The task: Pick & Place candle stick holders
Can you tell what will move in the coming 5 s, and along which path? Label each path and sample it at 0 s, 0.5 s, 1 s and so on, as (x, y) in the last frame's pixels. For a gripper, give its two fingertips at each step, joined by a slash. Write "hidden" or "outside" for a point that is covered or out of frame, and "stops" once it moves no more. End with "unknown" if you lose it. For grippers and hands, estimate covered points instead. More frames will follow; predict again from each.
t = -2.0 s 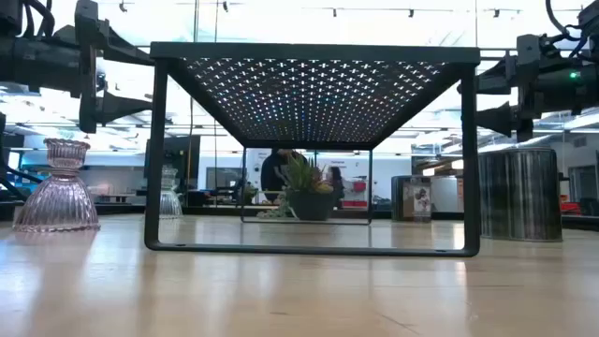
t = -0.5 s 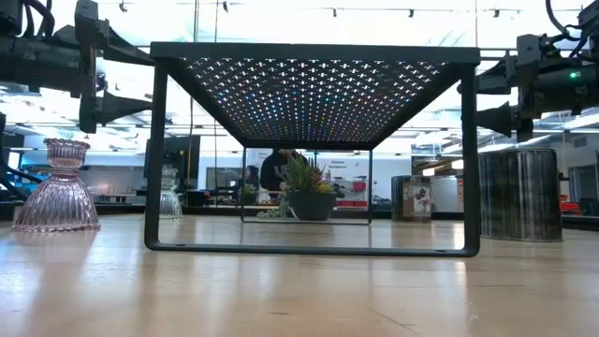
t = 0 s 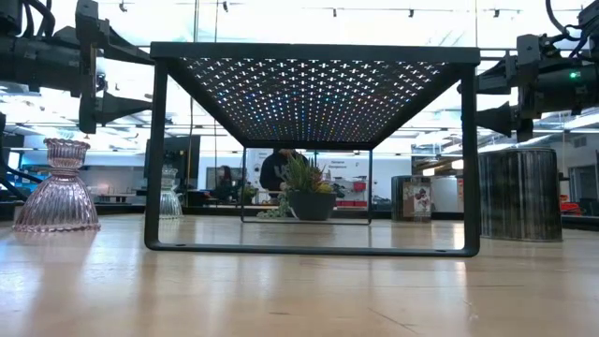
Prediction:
robot's left gripper: (155, 103)/(160, 61) (149, 106)/(160, 72) (148, 107)/(160, 72) (149, 106)/(161, 72) (149, 111)/(161, 79) stops
robot's right gripper: (454, 91)/(460, 118) (454, 89)/(460, 116) (457, 68)/(460, 106) (463, 61)/(469, 100) (476, 49)/(478, 90) (498, 17)/(487, 62) (402, 13)/(425, 39) (372, 96)/(401, 106) (391, 146)/(420, 147) (396, 159)/(421, 159) (386, 157)/(412, 159)

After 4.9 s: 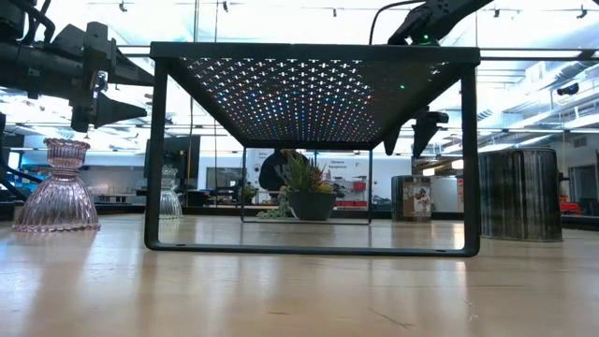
robot's right gripper: (389, 157)/(415, 159) (388, 157)/(413, 156) (391, 157)/(417, 153) (408, 154)/(432, 141) (394, 157)/(418, 152) (398, 167)/(423, 167) (396, 177)/(420, 176) (397, 177)/(421, 176) (402, 187)/(426, 186) (396, 179)/(420, 180) (398, 179)/(422, 180)

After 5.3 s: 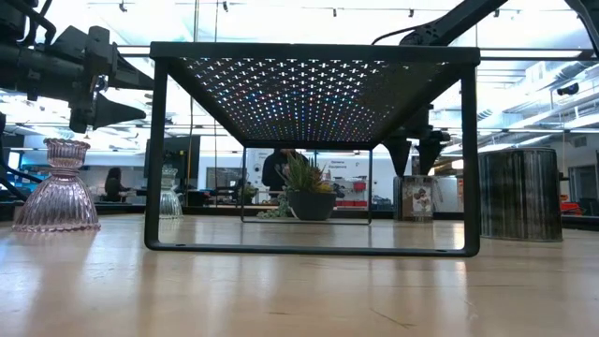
robot's right gripper: (400, 178)/(423, 178) (397, 172)/(419, 171) (397, 180)/(420, 180) (396, 180)/(419, 182) (395, 180)/(419, 182) (390, 175)/(414, 180) (391, 176)/(415, 180) (375, 172)/(399, 178) (374, 172)/(399, 178) (363, 166)/(386, 177) (368, 168)/(395, 179)

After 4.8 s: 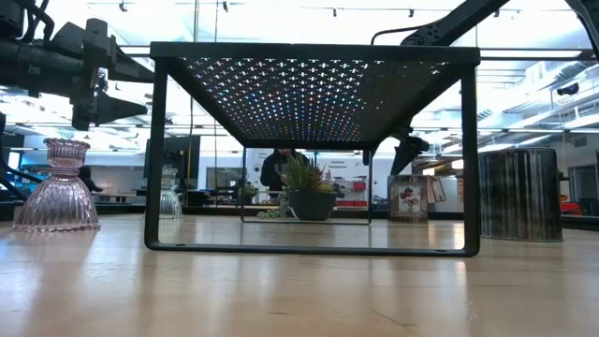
small glass candle holder with picture tag: (408, 198) (408, 198) (407, 198) (406, 198) (406, 198) (408, 198) (417, 171) (408, 108) (385, 54) (366, 60) (357, 76)
robot's right gripper: (365, 167)/(392, 178) (379, 172)/(405, 180) (390, 186)/(417, 192) (389, 187)/(417, 193) (389, 187)/(414, 193) (394, 188)/(416, 192) (403, 175)/(424, 180) (401, 100)/(417, 109) (373, 35)/(391, 58) (339, 45)/(363, 69) (339, 60)/(362, 81)

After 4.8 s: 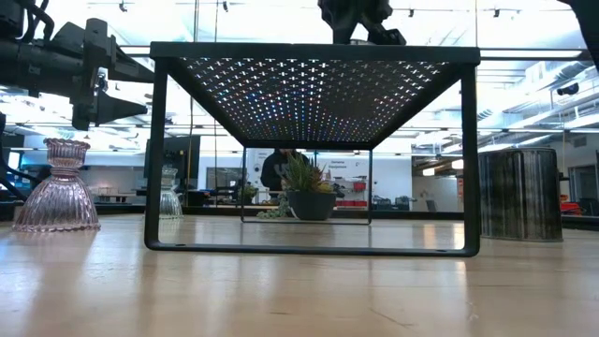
small glass candle holder with picture tag: (358, 72) (355, 83) (352, 86) (349, 88) (348, 88) hidden hidden hidden hidden hidden hidden
robot's right gripper: (339, 58)/(363, 80) (338, 62)/(363, 84) (333, 63)/(359, 89) (328, 62)/(354, 89) (329, 62)/(354, 89) (327, 60)/(352, 88) (325, 60)/(351, 89) (342, 74)/(367, 96) (372, 51)/(395, 75) (436, 52)/(459, 80) (492, 90)/(515, 115)

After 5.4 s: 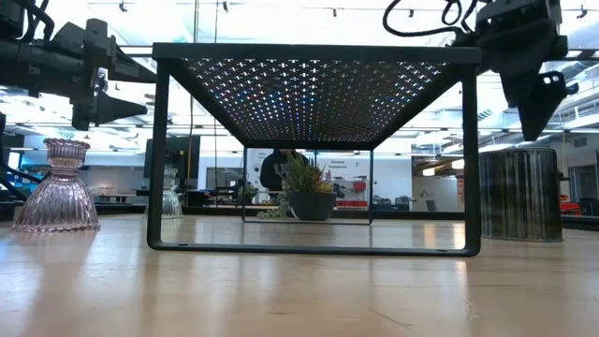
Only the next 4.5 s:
large ribbed metallic cylindrical candle holder: (518, 195) (518, 195) (518, 195) (516, 195) (515, 195) (515, 194) (519, 193) (522, 159) (520, 102) (489, 28)
robot's right gripper: (515, 112)/(531, 141) (510, 130)/(526, 155) (500, 144)/(519, 165) (498, 154)/(517, 174) (499, 169)/(521, 183) (489, 174)/(508, 186) (496, 173)/(512, 184) (509, 152)/(522, 168) (507, 74)/(517, 110) outside/(485, 41)

